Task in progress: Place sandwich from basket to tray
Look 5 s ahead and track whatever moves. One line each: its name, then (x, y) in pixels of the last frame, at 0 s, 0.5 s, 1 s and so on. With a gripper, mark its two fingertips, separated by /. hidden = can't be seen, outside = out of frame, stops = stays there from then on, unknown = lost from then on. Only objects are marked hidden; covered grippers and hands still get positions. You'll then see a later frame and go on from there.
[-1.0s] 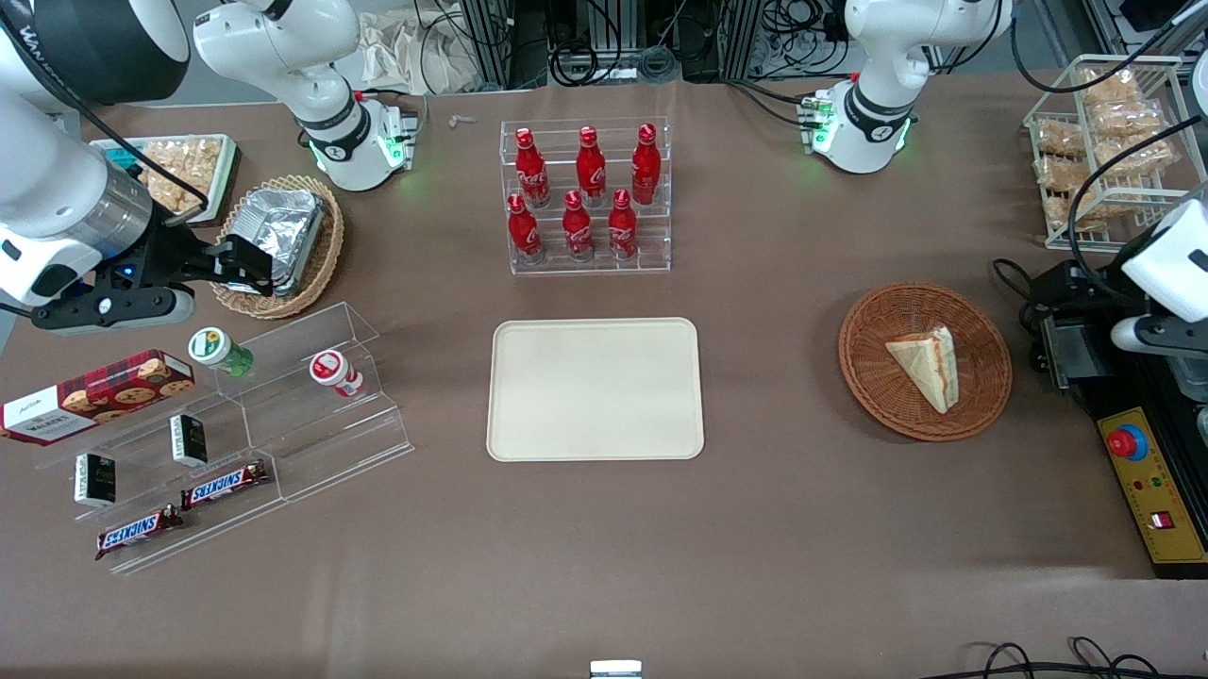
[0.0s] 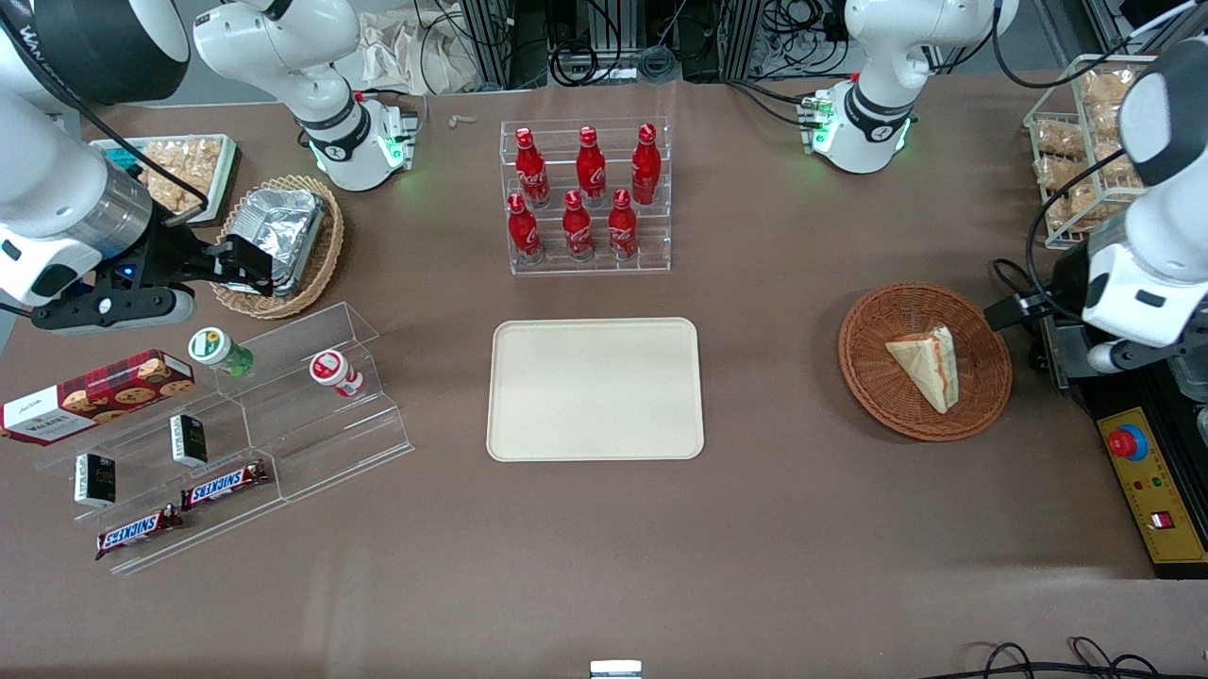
triangular sandwich: (929, 366) (929, 366) (929, 366) (929, 366) (932, 366) (953, 368) (974, 369) (1017, 356) (984, 332) (810, 351) (737, 368)
gripper: (992, 327)/(1057, 302) (946, 321)/(991, 288) (929, 334)/(969, 303) (922, 352)/(962, 322) (914, 356)/(952, 327) (913, 354)/(940, 334) (932, 361)/(944, 350) (1006, 341)/(1015, 333) (994, 301)/(1007, 296) (801, 315)/(814, 313) (681, 345)/(692, 342)

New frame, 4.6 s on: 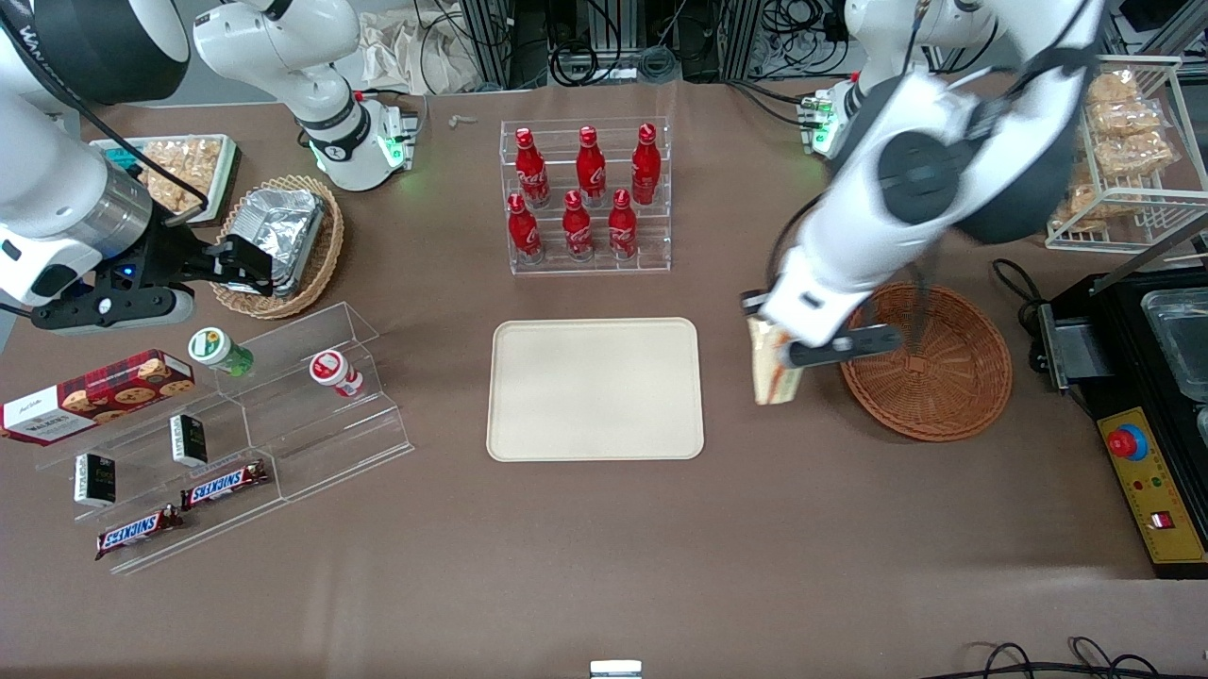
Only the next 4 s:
triangular sandwich: (774, 356) (728, 371) (683, 385) (666, 390) stops
gripper: (773, 321)/(787, 319) (676, 349)/(687, 346) (659, 360)/(670, 359) (661, 367)/(671, 365) (651, 369)/(682, 363) (642, 372)/(692, 364) (708, 382)/(765, 364) (835, 368)/(899, 344) (1045, 308)/(1118, 303)

